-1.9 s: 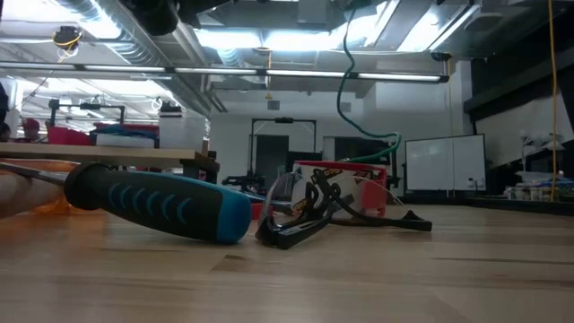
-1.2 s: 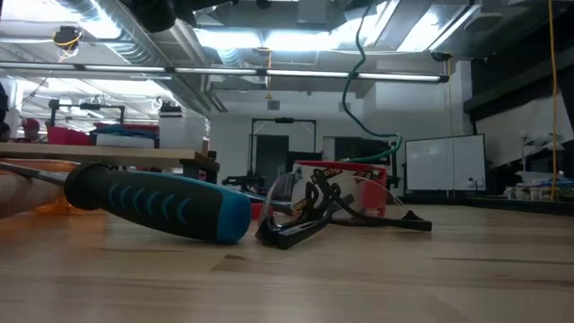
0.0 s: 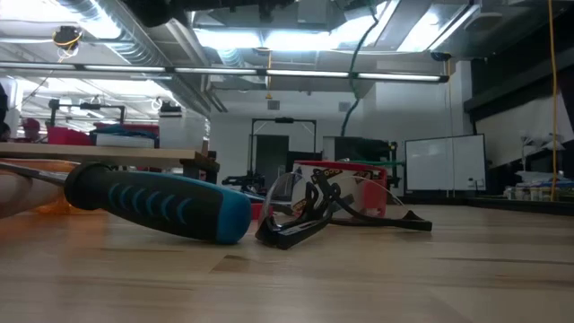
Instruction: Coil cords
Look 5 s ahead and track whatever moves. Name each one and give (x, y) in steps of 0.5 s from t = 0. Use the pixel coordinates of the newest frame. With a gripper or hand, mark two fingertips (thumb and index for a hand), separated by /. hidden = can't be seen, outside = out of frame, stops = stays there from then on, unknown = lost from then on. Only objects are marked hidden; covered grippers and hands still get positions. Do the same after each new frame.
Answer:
green cord: (344, 130) (344, 137) (348, 139) (350, 140) (349, 140) (348, 139) (349, 137) (348, 137) stops
black ring-shaped spool: hidden (306, 18) (303, 30) (297, 42) (297, 42) (301, 35) (303, 31) (305, 32) (309, 35) (313, 49) (309, 35)
hand on the left: outside (288, 8)/(292, 26) (278, 15)/(287, 30) (274, 27)/(286, 39) (277, 27)/(287, 39) (278, 20)/(288, 34) (278, 17)/(289, 31) (280, 17)/(291, 31) (286, 18)/(295, 34) (284, 24)/(293, 38) (287, 35)/(297, 51)
hand on the right: outside (343, 6)/(344, 21) (368, 25)/(353, 41) (331, 29)/(324, 42) (321, 22)/(315, 34) (327, 16)/(319, 31) (329, 12)/(319, 28) (330, 13)/(320, 29) (335, 19)/(325, 34) (338, 34)/(327, 47) (333, 23)/(321, 35)
robot's left gripper: outside (298, 22)/(298, 22) (292, 33)/(292, 33) (283, 47)/(283, 47) (285, 45)/(285, 45) (290, 37)/(290, 37) (291, 34)/(291, 34) (292, 34)/(292, 34) (299, 34)/(298, 28) (291, 44)/(293, 38) (291, 54)/(295, 47)
robot's right gripper: outside outside (355, 35)/(352, 44) (328, 32)/(324, 42) (316, 27)/(313, 37) (314, 26)/(310, 36) (308, 28)/(305, 38) (307, 28)/(306, 30) (310, 36)/(310, 36) (314, 48)/(314, 48) (313, 40)/(313, 40)

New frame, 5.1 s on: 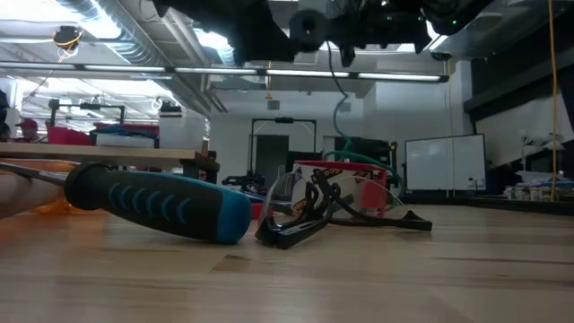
green cord: (345, 139) (353, 136) (353, 139) (353, 141) (353, 143) (354, 144) (353, 144) (344, 144) (342, 144) (334, 145) (335, 140)
black ring-shaped spool: (308, 30) (308, 18) (311, 13) (315, 8) (319, 3) (324, 1) (331, 4) (345, 28) (345, 67) (357, 98) (348, 104)
hand on the left: (288, 38)/(299, 54) (323, 43)/(338, 57) (325, 33)/(338, 60) (327, 24)/(337, 63) (328, 17)/(337, 66) (329, 18)/(338, 71) (328, 19)/(335, 74) (316, 14)/(322, 71) (308, 10)/(320, 72) (303, 17)/(317, 88) (303, 5)/(328, 64)
hand on the right: (331, 20)/(319, 31) (328, 12)/(318, 23) (333, 7)/(323, 19) (339, 3)/(328, 14) (343, 0)/(333, 10) (347, 0)/(337, 8) (353, 1)/(344, 9) (367, 13)/(357, 29) (366, 45)/(354, 59) (372, 74)/(361, 86) (365, 78)/(353, 91)
robot's left gripper: (294, 63)/(297, 57) (334, 65)/(340, 59) (327, 79)/(337, 76) (326, 70)/(336, 66) (327, 71)/(336, 66) (333, 72)/(336, 70) (336, 75)/(336, 75) (317, 70)/(317, 70) (322, 69)/(322, 69) (315, 92)/(315, 92) (330, 61)/(330, 61)
robot's right gripper: (312, 30)/(312, 30) (314, 8)/(314, 9) (322, 2)/(322, 2) outside outside outside outside (347, 31)/(347, 31) (342, 63)/(342, 63) (360, 91)/(360, 91) (345, 98)/(345, 98)

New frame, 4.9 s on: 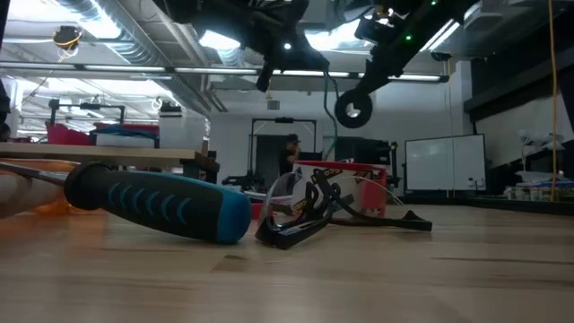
green cord: (335, 140) (336, 138) (336, 137) (329, 139) (323, 139) (323, 135) (330, 128) (287, 130) (289, 127) (293, 124) (291, 122)
black ring-shaped spool: (353, 109) (325, 85) (302, 63) (293, 47) (291, 36) (291, 26) (294, 16) (297, 11) (299, 4) hidden hidden
hand on the left: (303, 4)/(328, 66) (301, 6)/(327, 60) (304, 5)/(325, 61) (310, 4)/(322, 66) (311, 5)/(322, 66) (312, 9)/(323, 66) (313, 9)/(323, 66) (314, 8)/(326, 66) (313, 4)/(328, 62) (313, 1)/(332, 52) (319, 0)/(336, 41)
hand on the right: (370, 83)/(358, 95) (346, 61)/(333, 74) (326, 43)/(313, 56) (318, 31)/(305, 44) (316, 19)/(303, 32) (316, 9)/(303, 22) (318, 0)/(306, 13) (321, 0)/(309, 8) (323, 0)/(311, 3) outside outside
robot's left gripper: (328, 65)/(328, 65) (332, 59)/(332, 59) (332, 58)/(332, 58) (317, 68)/(317, 68) (316, 68)/(321, 66) (315, 69)/(321, 67) (315, 69)/(320, 67) (320, 69)/(325, 66) (321, 68)/(326, 64) (325, 57)/(331, 53) (331, 46)/(336, 41)
robot's right gripper: (352, 100)/(352, 100) (322, 78)/(322, 78) (305, 62)/(305, 62) (302, 48)/(302, 48) (298, 27)/(298, 27) (304, 13)/(304, 13) (308, 1)/(308, 1) outside outside outside outside

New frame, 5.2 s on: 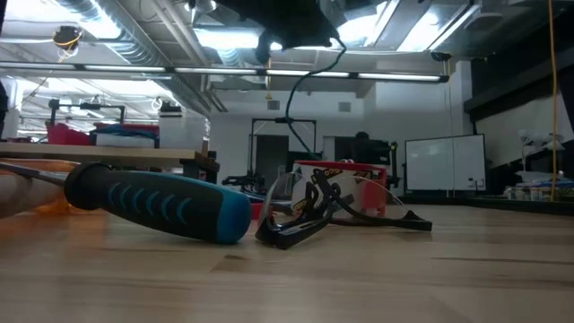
green cord: (289, 121) (299, 122) (300, 122) (294, 124) (284, 128) (267, 131) (266, 128) (264, 129) (260, 131) stops
black ring-shaped spool: hidden hidden hidden hidden hidden (294, 30) (297, 21) (306, 14) (330, 18) (347, 37) (357, 66)
hand on the left: (322, 0)/(338, 37) (333, 0)/(353, 43) (336, 0)/(355, 41) (336, 2)/(353, 45) (331, 6)/(342, 57) (311, 14)/(309, 86) (313, 11)/(311, 84) (313, 13)/(309, 86) (310, 21)/(302, 95) (306, 29)/(300, 104) (303, 32)/(302, 108)
hand on the right: outside outside outside outside outside (320, 11)/(307, 25) (324, 2)/(311, 16) (333, 0)/(319, 10) (353, 3)/(342, 14) (369, 18)/(358, 31) (377, 44)/(366, 55)
robot's left gripper: (331, 45)/(337, 40) (347, 49)/(352, 44) (349, 44)/(355, 39) (349, 44)/(352, 42) (339, 65)/(339, 65) (304, 87)/(304, 87) (309, 84)/(309, 84) (308, 85)/(308, 85) (298, 98)/(298, 98) (299, 104)/(299, 104) (301, 108)/(301, 108)
robot's right gripper: outside outside outside outside outside (333, 11)/(333, 11) outside outside outside (348, 41)/(348, 41) (354, 63)/(354, 63)

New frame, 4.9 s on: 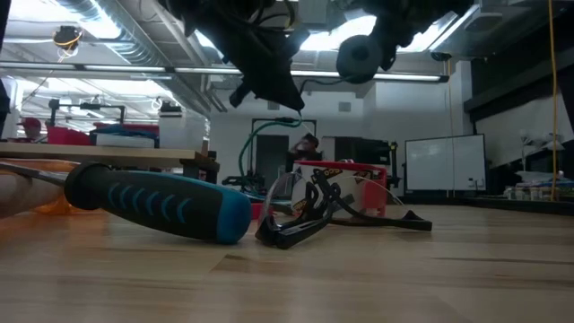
black ring-shaped spool: (359, 59) (352, 92) (348, 102) (339, 100) (337, 102) (339, 108) (329, 102) (318, 95) (303, 78) (291, 53) (288, 33)
hand on the left: (304, 31)/(302, 108) (300, 35)/(301, 110) (296, 39)/(299, 113) (294, 37)/(302, 107) (292, 39)/(302, 107) (289, 43)/(297, 112) (289, 21)/(309, 90) (291, 6)/(319, 75) (299, 15)/(317, 84) (302, 31)/(303, 74) (304, 24)/(302, 64)
hand on the right: (379, 38)/(368, 49) (370, 67)/(361, 79) (364, 75)/(356, 88) (357, 73)/(348, 86) (356, 76)/(345, 90) (358, 82)/(346, 95) (348, 76)/(336, 89) (337, 68)/(325, 82) (323, 53)/(311, 67) (312, 32)/(301, 46) (312, 15)/(300, 28)
robot's left gripper: (301, 108)/(301, 108) (299, 111)/(299, 111) (297, 114)/(297, 114) (299, 110)/(299, 110) (307, 100)/(307, 100) (284, 125)/(284, 125) (300, 104)/(300, 104) (323, 73)/(323, 73) (318, 84)/(318, 84) (301, 73)/(301, 73) (299, 64)/(301, 64)
robot's right gripper: (355, 57)/(355, 57) (348, 89)/(348, 89) (345, 98)/(345, 98) (340, 97)/(340, 97) (334, 93)/(334, 93) (346, 106)/(346, 106) (342, 96)/(342, 96) (318, 88)/(318, 88) (310, 72)/(310, 72) (298, 46)/(298, 46) (297, 25)/(297, 26)

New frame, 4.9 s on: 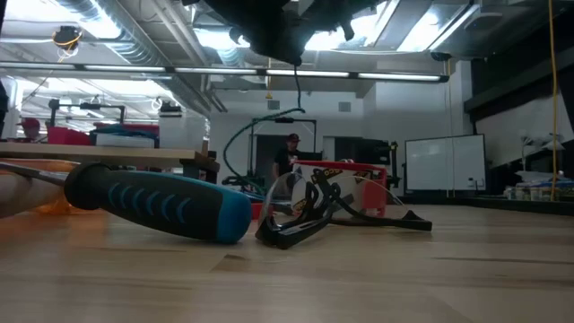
green cord: (239, 134) (289, 131) (337, 135) (320, 137) (313, 136) (306, 135) (283, 135) (275, 136) (278, 138) (289, 144) (293, 152)
black ring-shaped spool: (287, 36) (293, 22) (301, 13) (308, 17) (313, 22) (318, 27) (322, 19) (342, 52) (351, 95) (329, 120) (302, 108)
hand on the left: (302, 26)/(299, 64) (311, 18)/(315, 64) (315, 15)/(323, 64) (315, 14)/(321, 65) (315, 13)/(319, 67) (314, 12)/(317, 69) (301, 42)/(297, 95) (297, 50)/(292, 110) (297, 43)/(298, 112) (301, 24)/(311, 99) (301, 16)/(316, 85)
hand on the right: (310, 17)/(299, 30) (317, 5)/(306, 17) (326, 0)/(314, 9) (332, 2)/(320, 12) (337, 4)/(325, 16) (342, 7)/(330, 21) (345, 1)/(334, 13) (361, 30)/(350, 42) (366, 69)/(357, 81) (345, 92)/(334, 105) (323, 82)/(310, 94)
robot's left gripper: (299, 63)/(299, 63) (313, 65)/(320, 64) (312, 65)/(321, 64) (314, 63)/(323, 61) (316, 62)/(323, 61) (314, 71)/(314, 71) (294, 98)/(294, 98) (281, 114)/(281, 114) (301, 109)/(301, 109) (307, 104)/(307, 104) (317, 90)/(317, 90)
robot's right gripper: (296, 28)/(296, 28) (305, 10)/(305, 10) (313, 1)/(313, 1) (320, 15)/(320, 15) (326, 23)/(326, 23) (326, 23)/(326, 23) (324, 12)/(324, 12) (346, 41)/(346, 41) (355, 97)/(355, 97) (330, 117)/(330, 117) (306, 101)/(306, 101)

